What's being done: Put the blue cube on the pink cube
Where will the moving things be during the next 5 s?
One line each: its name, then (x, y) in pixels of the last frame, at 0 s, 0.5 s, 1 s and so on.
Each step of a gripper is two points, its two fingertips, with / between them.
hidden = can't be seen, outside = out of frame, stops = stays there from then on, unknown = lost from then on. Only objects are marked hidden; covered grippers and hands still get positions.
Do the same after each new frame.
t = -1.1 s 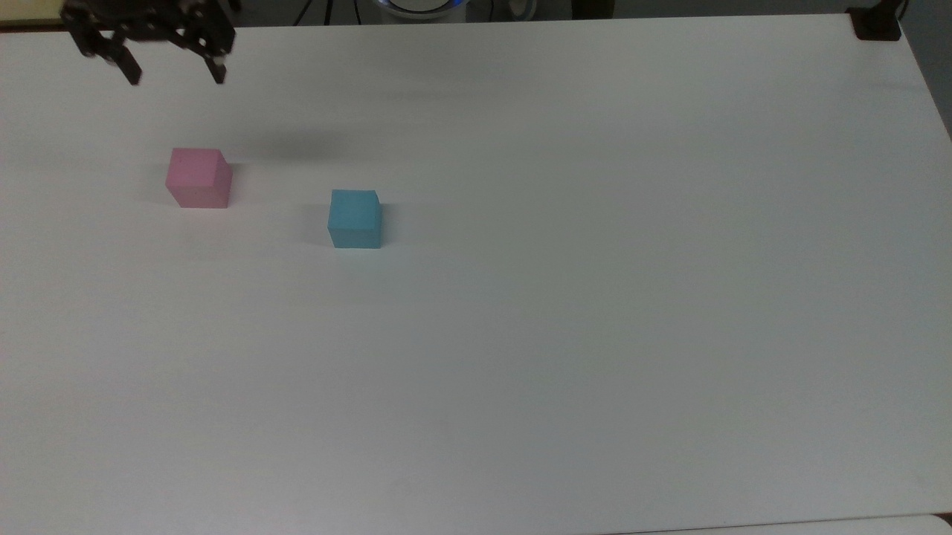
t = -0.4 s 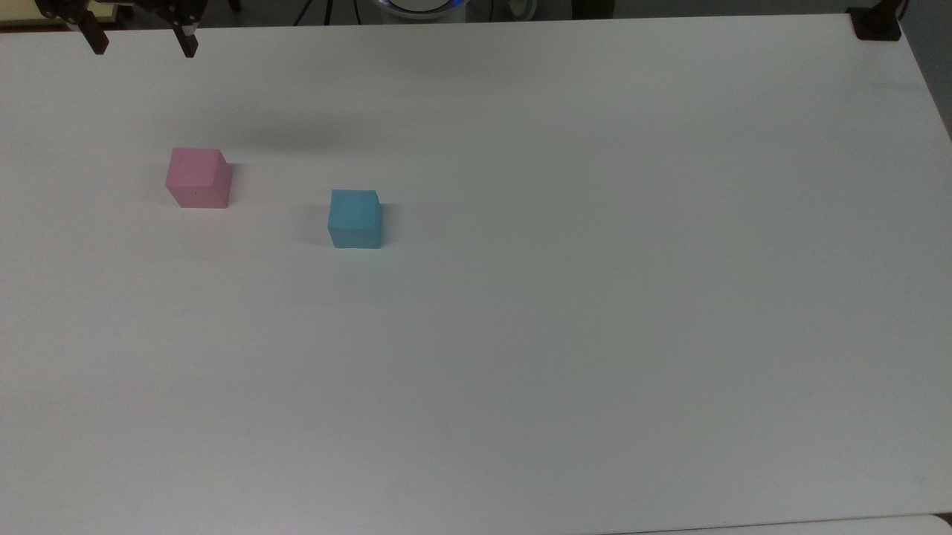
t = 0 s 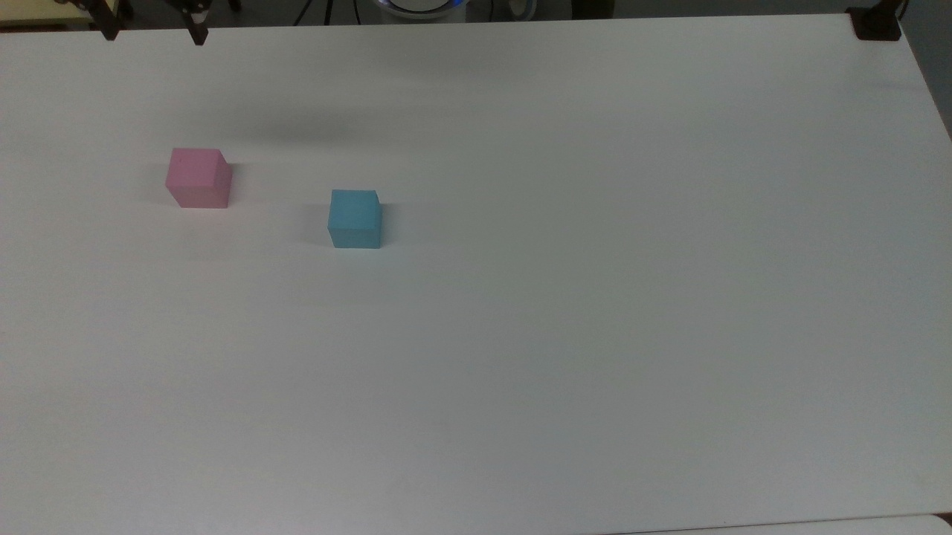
blue cube: (355, 218) (355, 218) (355, 218) (355, 218) (355, 219) (330, 205) (215, 135) (181, 138) (174, 150) stops
black robot gripper: (110, 37)/(199, 42) (167, 26)/(260, 21) (244, 87)/(331, 74) (305, 161)/(381, 150) (317, 210)/(384, 209) (302, 200)/(354, 202) (185, 127)/(244, 134) (151, 130)/(209, 138) (145, 141)/(201, 150) (142, 143)/(212, 151) (106, 91)/(178, 114)

